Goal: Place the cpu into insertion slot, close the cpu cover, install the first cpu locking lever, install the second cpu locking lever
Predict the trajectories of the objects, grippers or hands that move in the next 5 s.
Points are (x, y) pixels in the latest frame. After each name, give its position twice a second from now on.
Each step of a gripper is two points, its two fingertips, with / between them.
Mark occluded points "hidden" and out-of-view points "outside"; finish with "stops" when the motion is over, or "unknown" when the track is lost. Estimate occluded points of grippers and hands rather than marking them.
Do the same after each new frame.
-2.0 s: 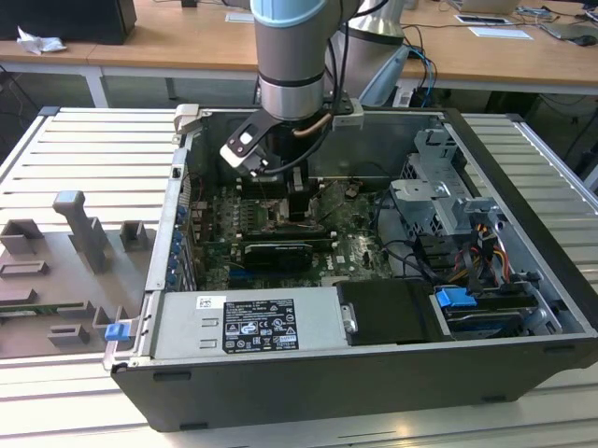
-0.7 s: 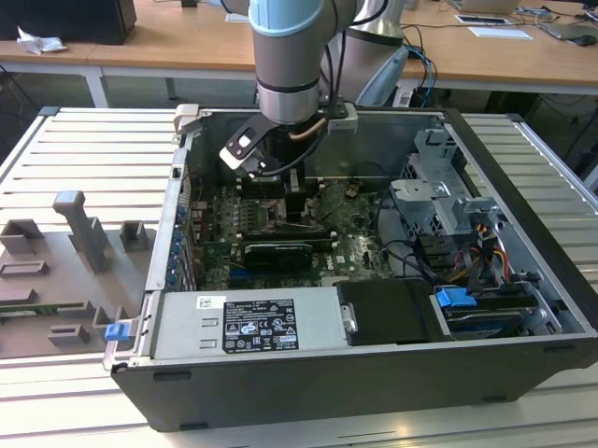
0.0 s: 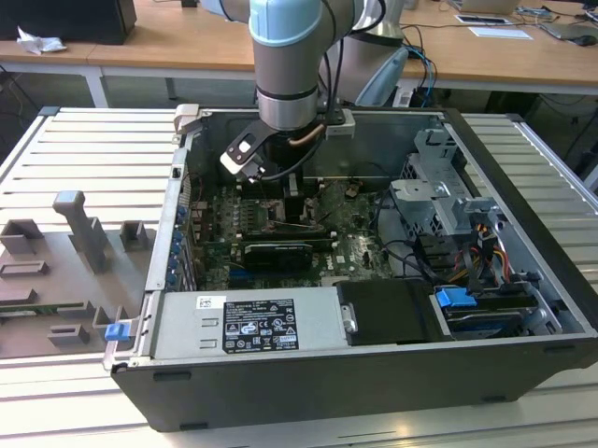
gripper: (293, 224)/(291, 205) (293, 225)/(290, 206) (293, 226)/(290, 207) (293, 226)/(290, 208) (293, 227)/(290, 207) (293, 226)/(290, 204) (293, 224)/(290, 202) (293, 218)/(291, 206) (292, 212)/(292, 210) stops

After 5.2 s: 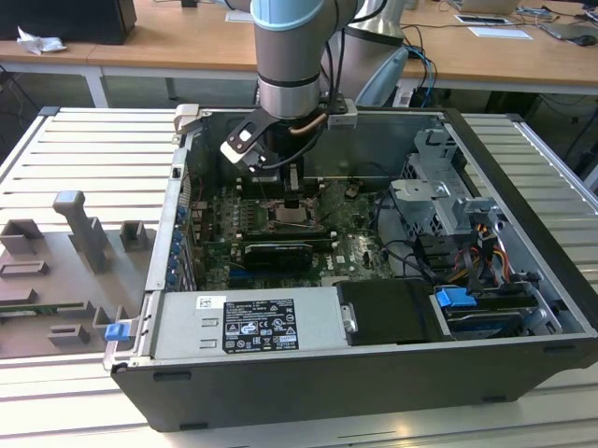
gripper: (293, 208)/(293, 208) (296, 208)/(296, 208) (297, 207)/(296, 207) (297, 200)/(297, 200) (299, 198)/(298, 198) (301, 195)/(301, 195) (303, 195)/(303, 194) (303, 194)/(303, 193) (304, 193)/(304, 192) (304, 190)/(304, 190) (307, 189)/(307, 189)

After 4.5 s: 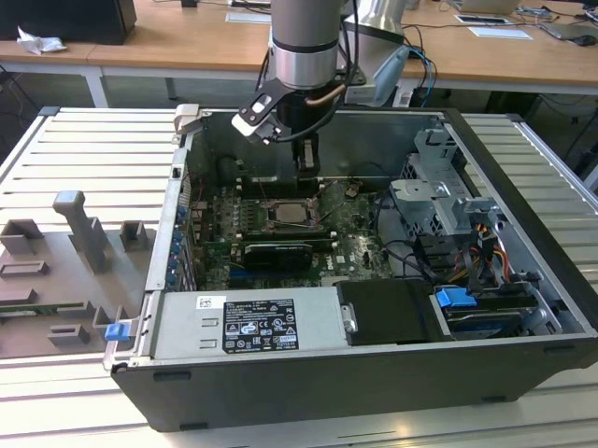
gripper: (304, 190)/(304, 190) (307, 189)/(307, 189) (312, 189)/(312, 189) (315, 189)/(314, 188) (316, 189)/(316, 188) (319, 189)/(319, 188) (321, 189)/(321, 188) (324, 188)/(324, 188) (331, 188)/(331, 188) (332, 187)/(332, 186) (338, 186)/(338, 186)

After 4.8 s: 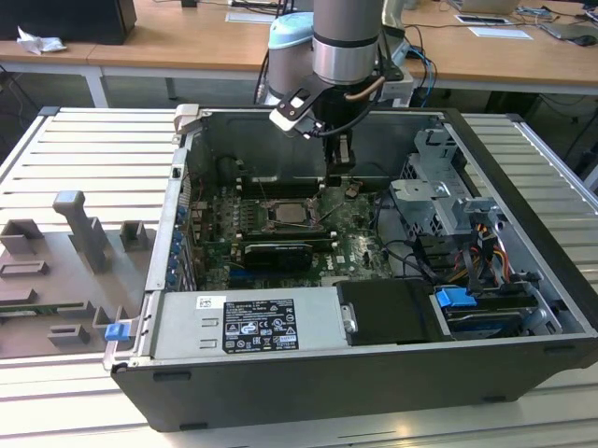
gripper: (334, 186)/(334, 186) (342, 186)/(342, 186) (347, 186)/(347, 186) (351, 189)/(351, 188) (354, 192)/(354, 192) (352, 193)/(352, 193) (351, 193)/(351, 193) (350, 193)/(349, 193) (349, 193)/(349, 193) (346, 193)/(346, 193) (344, 193)/(344, 193)

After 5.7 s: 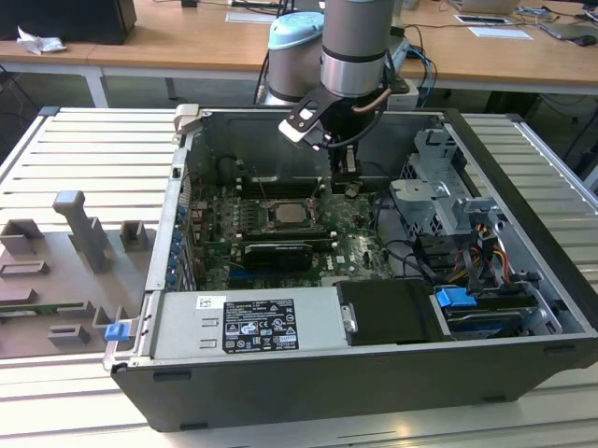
metal CPU socket cover: (318, 199) (314, 199) (311, 199) (305, 202) (293, 210) stops
gripper: (337, 193)/(337, 193) (331, 193)/(330, 193) (325, 193)/(325, 193) (319, 194)/(319, 193) (312, 197)/(312, 197) (299, 203)/(299, 203) (289, 209)/(289, 209) (283, 212)/(283, 211) stops

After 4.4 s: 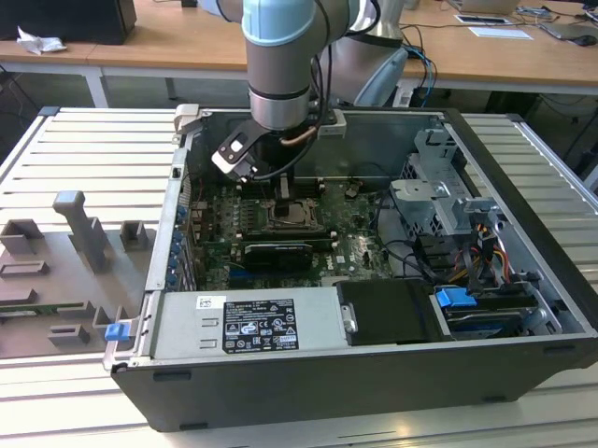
gripper: (283, 215)/(283, 215) (284, 214)/(284, 214) (286, 211)/(286, 211) (291, 211)/(291, 211) (292, 211)/(292, 211) (293, 210)/(292, 210) (293, 208)/(293, 208) (293, 207)/(293, 207) (293, 202)/(293, 201) (294, 195)/(294, 195) (294, 187)/(294, 186)

